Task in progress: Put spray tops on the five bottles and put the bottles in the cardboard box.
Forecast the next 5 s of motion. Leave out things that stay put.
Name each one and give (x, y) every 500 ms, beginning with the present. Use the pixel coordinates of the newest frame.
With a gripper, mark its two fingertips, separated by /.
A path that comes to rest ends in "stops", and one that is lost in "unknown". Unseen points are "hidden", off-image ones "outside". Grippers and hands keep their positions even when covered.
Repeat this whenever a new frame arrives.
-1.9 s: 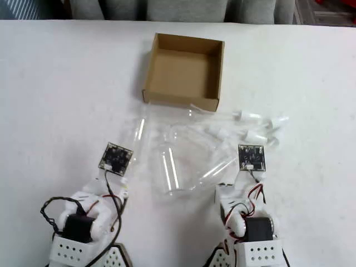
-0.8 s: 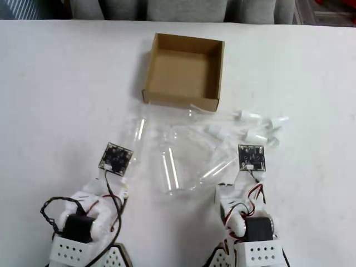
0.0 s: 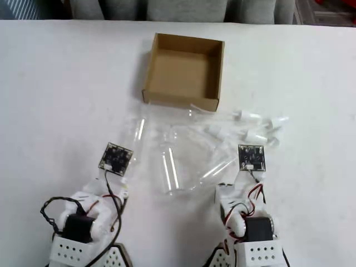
clear plastic bottle: (136, 139) (136, 139) (136, 139) (136, 139) (136, 139) (130, 140) (127, 151) (126, 158) (126, 161) (126, 165) (126, 165)
left gripper: (116, 179)/(122, 181) (116, 163)/(123, 165) (116, 147)/(125, 149) (116, 131)/(126, 133) (116, 127)/(147, 128) (118, 136)/(144, 138) (117, 143)/(141, 157) (117, 150)/(140, 170) (117, 158)/(139, 178) (118, 166)/(139, 186) (113, 172)/(131, 193)

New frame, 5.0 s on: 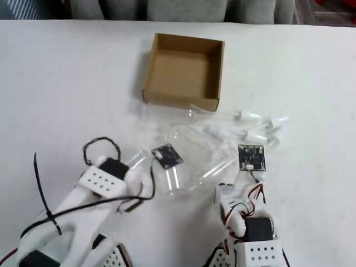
clear plastic bottle: (126, 165) (121, 161) (118, 155) (114, 138) (116, 117) (117, 111) (117, 111) (115, 111) (106, 116) (107, 139) (109, 149)
left gripper: (113, 172)/(131, 193) (96, 168)/(112, 186) (88, 166)/(107, 178) (81, 153)/(101, 160) (87, 131)/(109, 134) (93, 117)/(122, 113) (98, 116)/(141, 100) (98, 119)/(125, 93) (99, 122)/(122, 103) (99, 132)/(125, 130) (99, 138)/(129, 142)

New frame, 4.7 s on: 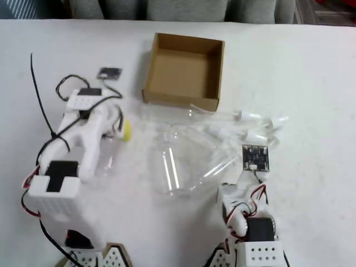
clear plastic bottle: (107, 148) (110, 150) (112, 152) (112, 152) (112, 152) (112, 152) (110, 152) (103, 147) (99, 144) stops
left gripper: (98, 136)/(126, 141) (100, 139)/(131, 143) (101, 143)/(136, 145) (101, 141)/(135, 143) (100, 140)/(133, 141) (103, 142)/(132, 144) (101, 140)/(131, 142) (89, 132)/(125, 131) (82, 130)/(116, 125) stops
right gripper: (225, 183)/(231, 184) (225, 183)/(231, 184) (225, 183)/(231, 184) (225, 183)/(231, 184) (225, 183)/(231, 184) (225, 183)/(231, 184) (230, 181)/(237, 181) (259, 167)/(266, 170) (280, 149)/(288, 152) (279, 136)/(290, 140) (275, 135)/(290, 140)

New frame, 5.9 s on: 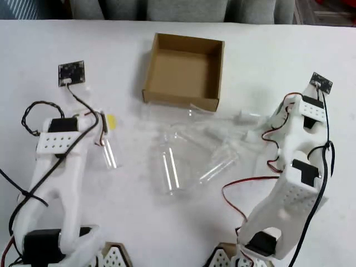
clear plastic bottle: (98, 142) (102, 146) (120, 147) (143, 148) (165, 149) (172, 152) (174, 155) stops
white spray top: (273, 139) hidden hidden hidden (268, 49) (243, 50) (211, 51) (204, 54) (197, 60) (192, 67) (184, 82)
left gripper: (83, 129)/(116, 123) (87, 131)/(120, 128) (108, 130)/(139, 132) (133, 128)/(162, 136) (158, 126)/(186, 139) (166, 129)/(192, 145) (169, 134)/(195, 151) (168, 134)/(195, 151) (167, 133)/(193, 150) stops
right gripper: (270, 132)/(286, 141) (278, 126)/(287, 131) (273, 102)/(285, 106) (265, 73)/(283, 76) (257, 44)/(280, 47) (232, 38)/(255, 40) (202, 37)/(224, 38) (195, 41)/(216, 42) (189, 52)/(209, 51) (181, 58)/(201, 58) (175, 75)/(192, 74)

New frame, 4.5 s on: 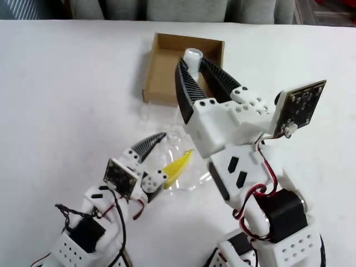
cardboard box: (184, 72) (184, 72) (184, 72) (184, 72) (184, 72) (184, 72) (184, 72) (184, 72) (183, 74) (179, 77) (178, 86)
clear plastic bottle: (174, 155) (173, 155) (173, 155) (173, 155) (170, 154) (159, 141) (156, 118) (145, 111) (137, 107) stops
clear plastic bottle: (169, 114) (169, 114) (169, 114) (169, 114) (169, 114) (169, 114) (169, 114) (169, 114) (168, 116) (167, 120) (166, 132)
clear plastic bottle: (170, 166) (170, 166) (170, 166) (170, 166) (170, 166) (170, 166) (170, 166) (170, 166) (169, 167) (167, 169) (167, 184)
clear plastic bottle: (194, 140) (194, 140) (194, 140) (194, 140) (194, 140) (194, 140) (194, 140) (194, 140) (194, 141) (192, 143) (189, 152)
white spray top: (192, 67) (184, 82) (177, 103) (170, 125) (166, 123) (149, 109) (153, 80) (142, 73) (130, 67) stops
left gripper: (166, 133)/(192, 150) (166, 132)/(192, 150) (166, 133)/(192, 150) (166, 133)/(192, 150) (159, 131)/(187, 146) (142, 117)/(177, 130) (141, 99)/(175, 105) (130, 92)/(163, 96) (121, 86)/(154, 89) stops
right gripper: (181, 58)/(201, 58) (175, 75)/(192, 74) (167, 95)/(190, 88) (160, 116)/(187, 101) (219, 105)/(226, 106) (234, 131)/(239, 132) (232, 131)/(238, 132) (220, 109)/(231, 108) (211, 93)/(226, 91) (208, 99)/(219, 98) (208, 105)/(215, 103)

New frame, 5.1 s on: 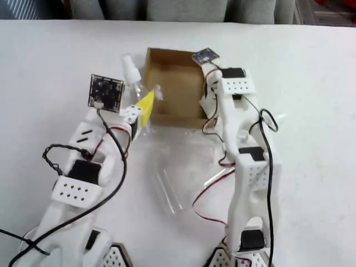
cardboard box: (177, 88) (174, 105) stops
clear plastic bottle: (137, 108) (137, 108) (137, 103) (141, 91) (149, 77) (150, 74) (149, 75) (150, 75) (151, 78) stops
clear plastic bottle: (165, 135) (163, 153) stops
clear plastic bottle: (167, 187) (174, 206) stops
clear plastic bottle: (218, 175) (226, 185) stops
clear plastic bottle: (189, 155) (186, 172) stops
white spray top: (131, 70) (131, 70) (129, 67) (132, 54) (142, 43) (145, 43) (145, 46) (146, 46) (148, 51) (150, 54) (149, 54)
white spray top: (220, 141) (220, 149) stops
left gripper: (121, 88)/(154, 90) (121, 88)/(154, 90) (124, 80)/(154, 85) (127, 67)/(157, 72) (136, 56)/(165, 60) (140, 53)/(166, 57) (140, 54)/(165, 57) (141, 54)/(166, 57) (141, 60)/(169, 65) (140, 66)/(171, 71) (138, 67)/(169, 72)
right gripper: (208, 107)/(215, 105) (207, 118)/(214, 115) (209, 123)/(221, 118) (230, 141)/(242, 138) (244, 155)/(256, 154) stops

